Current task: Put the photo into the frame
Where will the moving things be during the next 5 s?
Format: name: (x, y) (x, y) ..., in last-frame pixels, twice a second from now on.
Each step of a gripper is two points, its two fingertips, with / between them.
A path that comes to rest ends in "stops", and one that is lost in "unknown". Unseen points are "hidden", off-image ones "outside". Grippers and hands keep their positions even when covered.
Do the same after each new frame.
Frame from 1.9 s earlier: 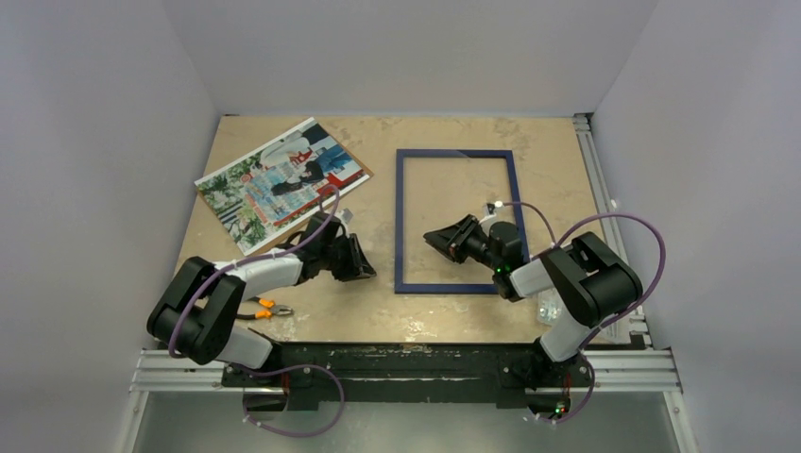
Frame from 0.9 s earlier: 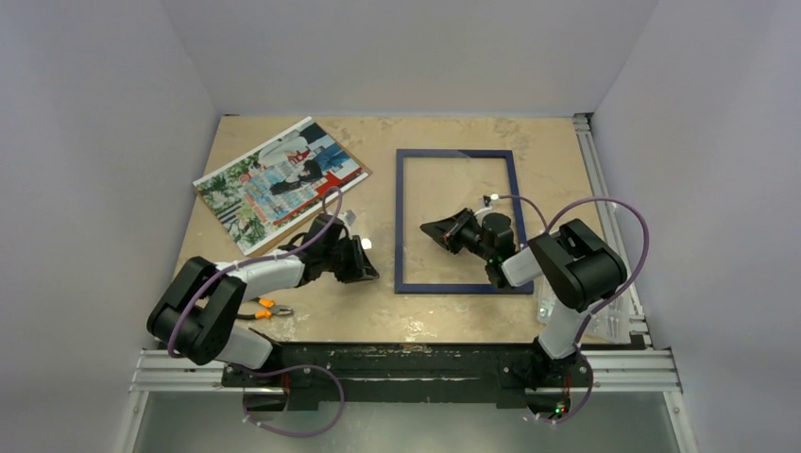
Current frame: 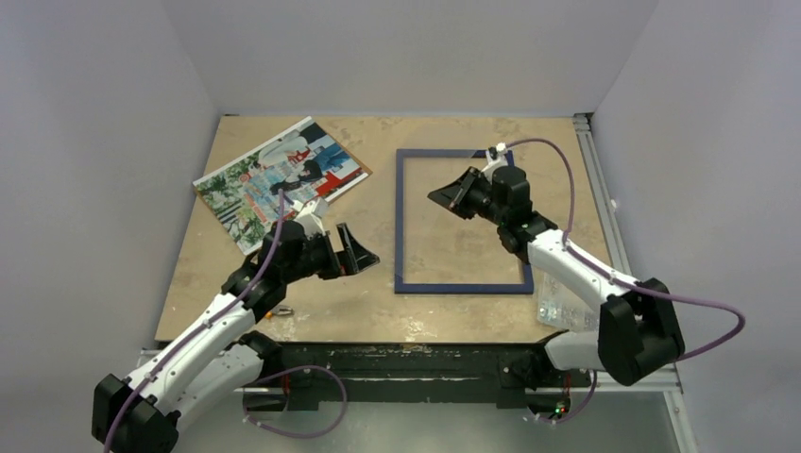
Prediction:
picture frame with blue front and wooden back: (459, 222) (459, 222) (459, 222) (459, 222) (459, 222) (454, 224) (441, 231) (428, 240) stops
clear glazing sheet: (463, 219) (473, 217) (482, 216) (492, 216) (496, 218) (501, 220) (506, 224) (516, 229) (539, 234) (556, 239) (559, 242)
robot's left gripper: (353, 262)/(377, 258) (351, 261)/(378, 258) (362, 269)/(389, 265) (379, 259)/(404, 258) (389, 265)/(404, 266) (392, 266)/(398, 266) (368, 274)/(373, 274) (345, 267)/(376, 272) (396, 249)/(426, 251) (463, 258)/(491, 261) (483, 271)/(500, 273)
robot's right gripper: (431, 194)/(431, 194) (458, 173)/(458, 173) (485, 177)/(485, 177) (508, 176)/(508, 176) (512, 181)/(512, 181) (509, 191)/(509, 191) (512, 193)/(512, 193) (515, 190)/(515, 190) (553, 175)/(553, 175) (579, 183)/(579, 183) (581, 187)/(581, 187)

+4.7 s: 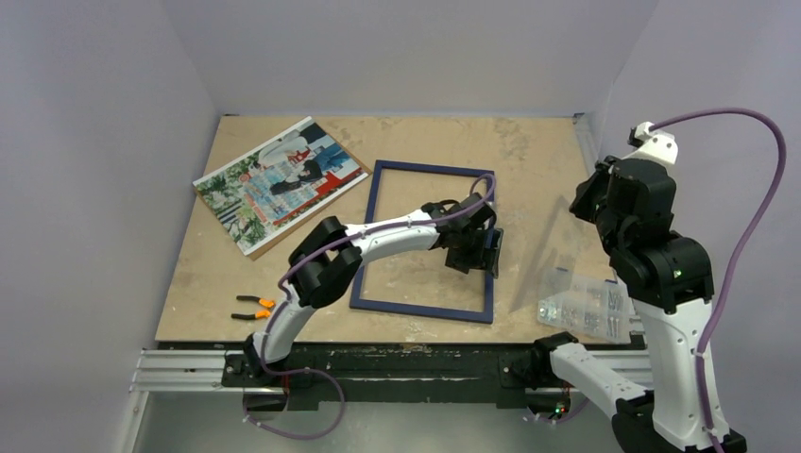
picture frame with blue front and wooden back: (428, 240) (434, 241) (427, 229) (427, 197) (438, 203) (446, 216) (452, 227) (450, 213) (450, 207) (449, 199) (429, 188)
clear glazing sheet: (559, 240) (558, 244) (564, 242) (534, 240) (514, 240) (506, 243) (501, 244) (496, 244) (491, 244) stops
robot's left gripper: (471, 271)/(496, 274) (497, 272)/(501, 272) (483, 263)/(487, 263) (485, 231)/(489, 230) (487, 238)/(491, 237) (490, 248)/(493, 248) (495, 244)/(502, 243) (487, 243)/(491, 243) (486, 238)/(490, 238) (478, 208)/(481, 206) (450, 186)/(450, 182)
robot's right gripper: (582, 184)/(582, 184) (579, 191)/(579, 191) (563, 202)/(563, 202) (524, 206)/(524, 206) (503, 208)/(503, 208) (497, 210)/(497, 210) (487, 216)/(487, 216) (485, 218)/(485, 218) (486, 215)/(486, 215) (491, 212)/(491, 212) (500, 208)/(500, 208)

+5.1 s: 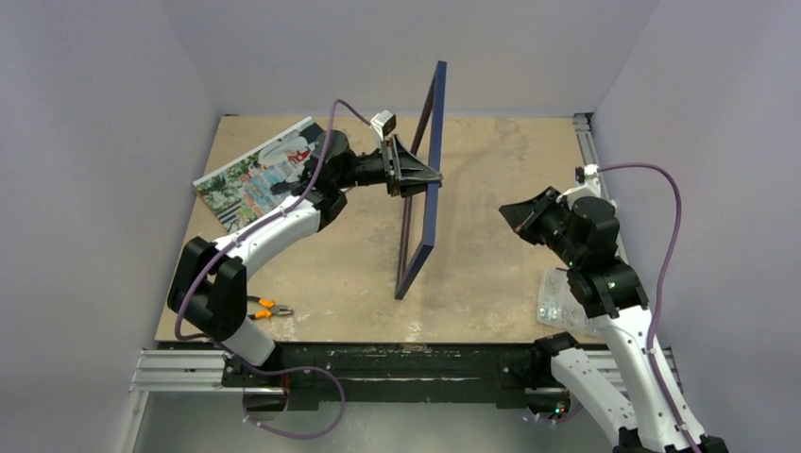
picture frame with blue front and wooden back: (423, 185) (389, 183) (374, 192) (362, 198) (358, 201) (352, 204) (341, 208) (358, 210) (387, 210) (422, 214) (442, 220)
clear glazing sheet: (489, 241) (487, 240) (484, 240) (484, 240) (483, 240) (480, 240) (479, 237) (477, 223) (478, 213) (483, 211) (488, 214)
robot's left gripper: (440, 181)/(440, 178) (400, 182)/(400, 178) (373, 189)/(374, 185) (343, 201)/(350, 193) (337, 203)/(343, 193) (335, 204)/(340, 193) (322, 202)/(326, 198) (322, 226)/(325, 223) (341, 226)/(344, 223) (379, 236)/(383, 234) (388, 251)/(394, 248)
robot's right gripper: (502, 206)/(502, 206) (504, 202)/(504, 202) (503, 202)/(503, 202) (502, 202)/(502, 202) (499, 203)/(499, 203) (498, 202)/(498, 202) (496, 203)/(496, 203) (498, 190)/(498, 190) (506, 176)/(506, 176) (507, 178)/(507, 178) (508, 182)/(508, 182)

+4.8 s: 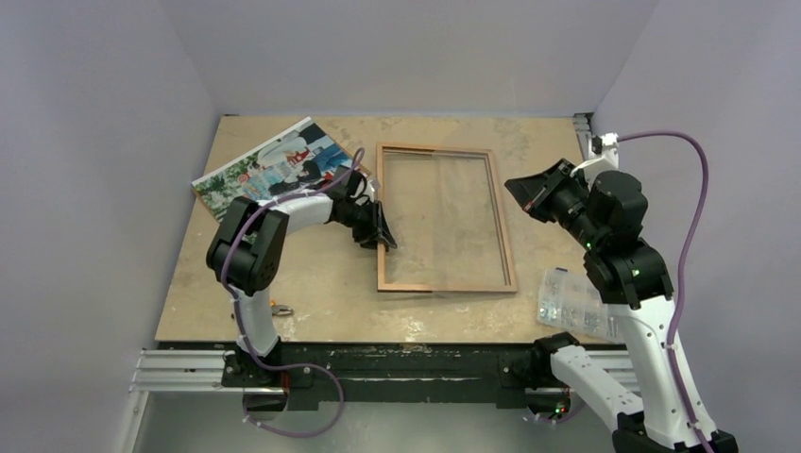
picture frame with blue front and wooden back: (442, 219) (443, 223) (443, 223) (443, 225) (444, 237) (442, 252) stops
clear glazing sheet: (488, 213) (488, 216) (488, 219) (485, 223) (480, 230) (474, 239) (464, 242) (455, 245) (452, 244) stops
robot's left gripper: (390, 249)/(395, 247) (378, 247)/(398, 241) (374, 245)/(383, 243) (380, 247)/(384, 246) (380, 259)/(384, 258) (366, 276)/(385, 272) (363, 269)/(374, 266) (370, 281)/(374, 279) (375, 281)/(376, 281) stops
robot's right gripper: (509, 180)/(509, 180) (507, 185)/(507, 185) (506, 187)/(506, 187) (503, 192)/(503, 192) (501, 191)/(501, 191) (496, 193)/(496, 193) (489, 193)/(489, 193) (482, 197)/(482, 197) (478, 204)/(478, 204) stops

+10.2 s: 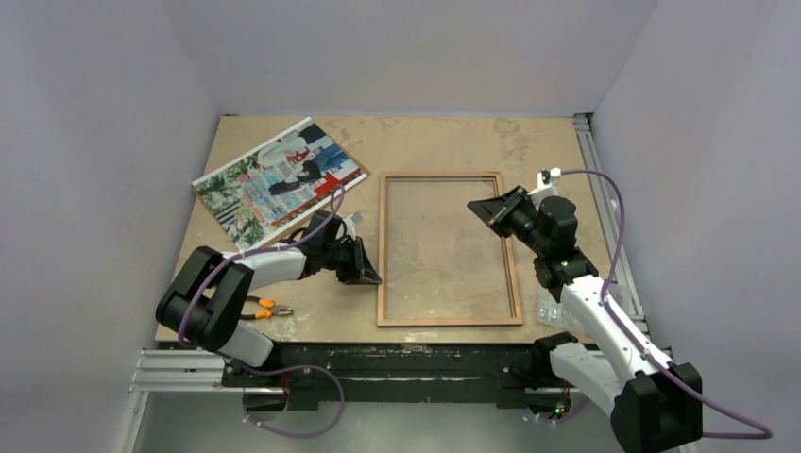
robot's right gripper: (470, 203)/(470, 203) (471, 201)/(471, 201) (467, 197)/(467, 197) (465, 196)/(465, 196) (462, 198)/(462, 198) (466, 201)/(466, 201) (466, 199)/(466, 199) (465, 195)/(465, 195) (459, 196)/(459, 196) (460, 201)/(460, 201) (454, 214)/(465, 218)

